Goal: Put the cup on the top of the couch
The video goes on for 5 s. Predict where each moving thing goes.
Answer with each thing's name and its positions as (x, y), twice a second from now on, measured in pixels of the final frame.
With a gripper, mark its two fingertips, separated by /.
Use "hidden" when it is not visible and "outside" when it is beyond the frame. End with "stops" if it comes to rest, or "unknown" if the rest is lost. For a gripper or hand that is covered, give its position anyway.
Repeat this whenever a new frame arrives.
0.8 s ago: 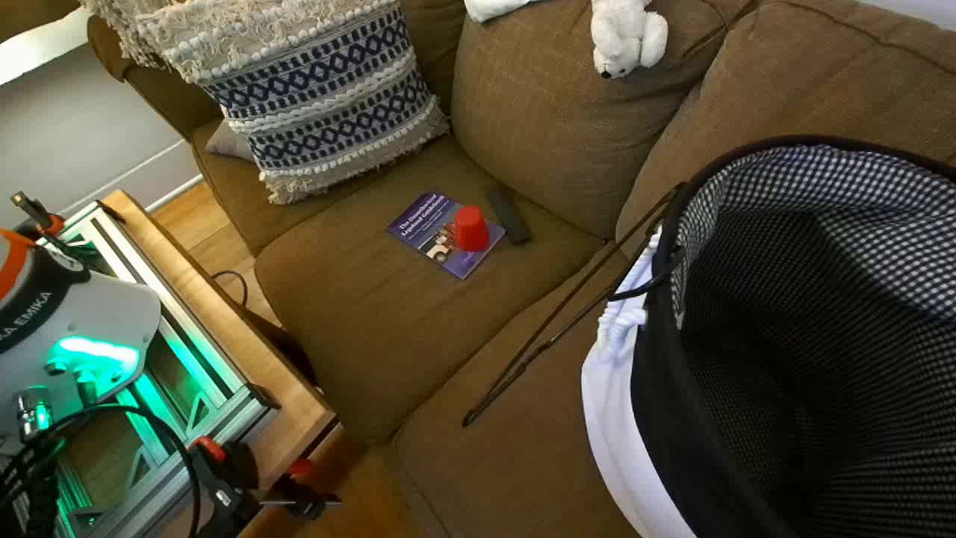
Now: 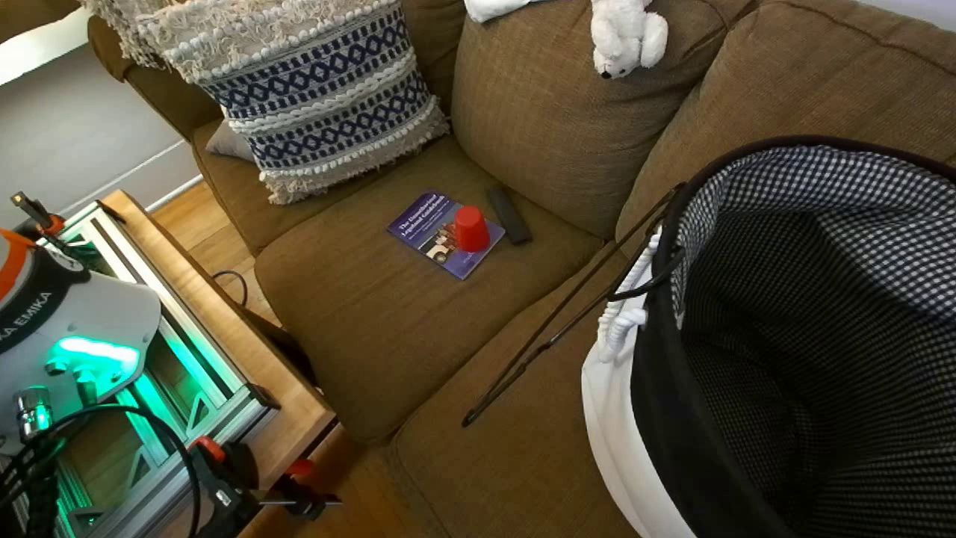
red plastic cup: (471, 230) (471, 230) (471, 230) (471, 230) (471, 230) (471, 230) (471, 230) (472, 227) (476, 220) (484, 178) (462, 85)
gripper: outside (307, 59)/(270, 30) (376, 152)/(347, 126) (375, 147)/(345, 121) (399, 195)/(379, 165) (447, 216)/(428, 187) (469, 236)/(449, 211) (485, 239)/(467, 218) (485, 235)/(469, 217) (493, 187)/(475, 167) (476, 107)/(456, 81)

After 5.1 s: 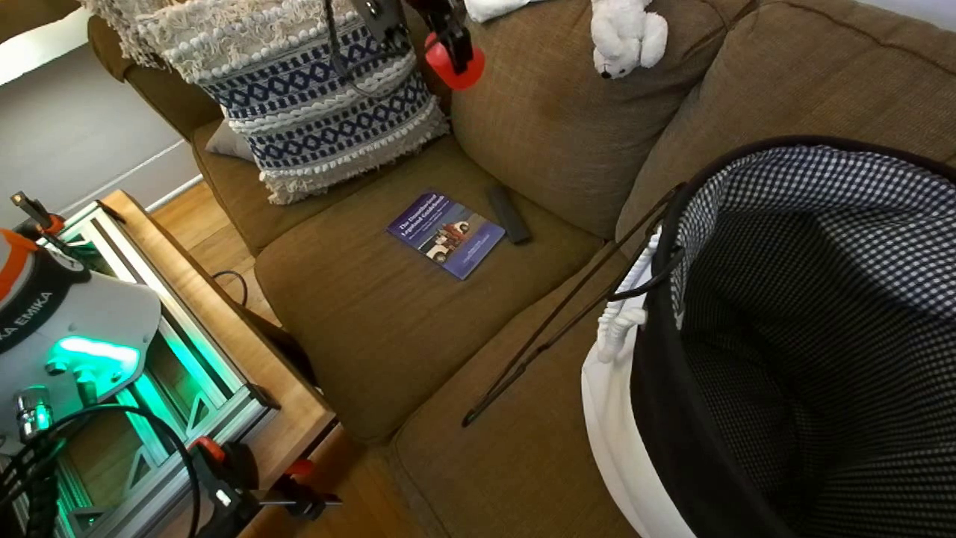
gripper: (461, 69)/(441, 42) outside outside outside outside outside outside outside outside outside outside

